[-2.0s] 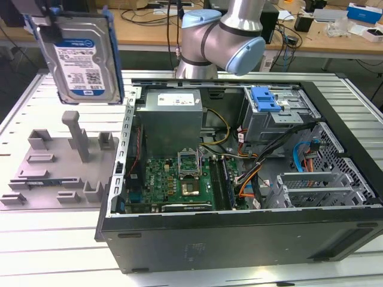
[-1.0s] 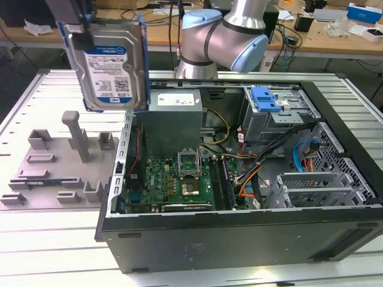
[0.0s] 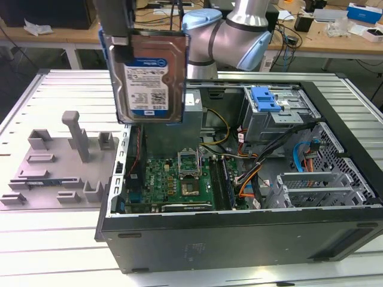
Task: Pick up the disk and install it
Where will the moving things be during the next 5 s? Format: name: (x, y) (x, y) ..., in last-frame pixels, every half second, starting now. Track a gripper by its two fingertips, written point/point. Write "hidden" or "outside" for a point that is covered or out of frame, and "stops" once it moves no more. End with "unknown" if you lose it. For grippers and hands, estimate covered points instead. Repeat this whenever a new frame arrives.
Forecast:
hard disk in blue caddy: (147, 78) (165, 84) (183, 90) (201, 96) (230, 105) (254, 110) (259, 111) (261, 111) stops
gripper: (126, 52)/(123, 61) (143, 57)/(141, 67) (162, 63)/(162, 74) (179, 68)/(179, 79) (205, 76)/(207, 88) (236, 82)/(241, 95) stops

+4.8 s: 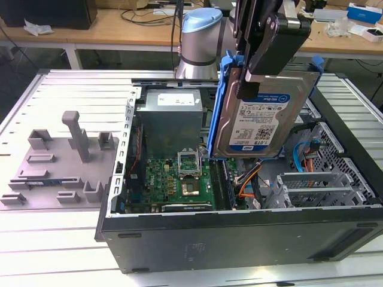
hard disk in blue caddy: (262, 111) (265, 113) (269, 114) (272, 115) (282, 117) (302, 121) (321, 122) (336, 122) (346, 123) (351, 125) (353, 126)
gripper: (238, 82)/(242, 95) (239, 80)/(243, 93) (239, 81)/(244, 94) (242, 86)/(247, 99) (257, 90)/(263, 104) (283, 93)/(291, 108) (304, 94)/(313, 109) (322, 95)/(332, 109) (333, 96)/(343, 111) (338, 99)/(349, 113) (338, 99)/(349, 113)

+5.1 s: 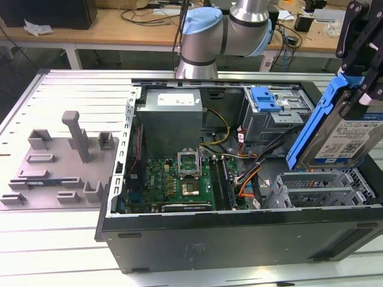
hard disk in blue caddy: (353, 126) (353, 126) (352, 128) (351, 130) (350, 135) (348, 138) (345, 142) (344, 145) (342, 147) (340, 150) (337, 154)
gripper: (338, 99)/(349, 113) (337, 100)/(349, 114) (337, 102)/(348, 117) (336, 105)/(347, 120) (335, 110)/(346, 125) (333, 114)/(344, 129) (331, 118)/(341, 133) (329, 121)/(339, 135) (327, 124)/(337, 138) (324, 128)/(334, 143) (321, 135)/(330, 150)

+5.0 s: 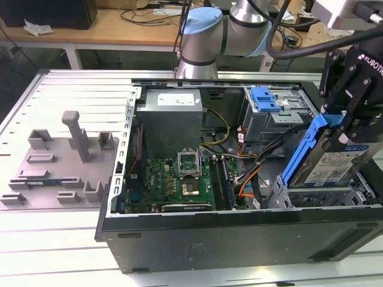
hard disk in blue caddy: (337, 154) (329, 165) (321, 175) (313, 186) (308, 192) stops
gripper: (321, 135)/(330, 150) (316, 143)/(324, 158) (311, 152)/(319, 166) (308, 150)/(319, 171) (307, 148)/(321, 173) (307, 148)/(321, 173) (307, 148)/(321, 173) (306, 146)/(320, 170) (306, 146)/(321, 168) (316, 151)/(333, 170) (316, 155)/(328, 171)

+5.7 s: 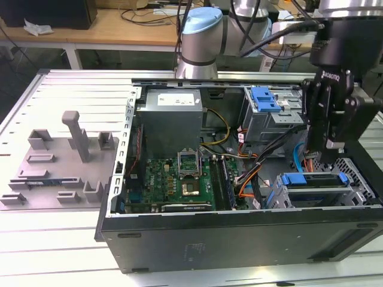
gripper: (313, 148)/(325, 160) (329, 138)/(342, 148) (331, 131)/(344, 140) (326, 131)/(337, 139) (320, 126)/(329, 134) (316, 125)/(325, 131) (316, 127)/(325, 134) (318, 130)/(324, 134) (317, 132)/(322, 136) (318, 136)/(323, 141) (318, 137)/(323, 142)

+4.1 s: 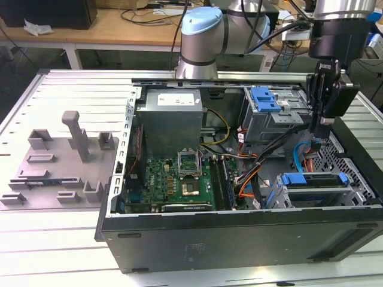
gripper: (317, 132)/(322, 137) (318, 137)/(324, 141) (318, 137)/(323, 142) (317, 139)/(323, 143) (317, 140)/(323, 144) (317, 140)/(322, 144) (319, 142)/(320, 143) (324, 143)/(325, 144) (327, 145)/(328, 147) (328, 146)/(329, 148) (330, 151)/(331, 153)

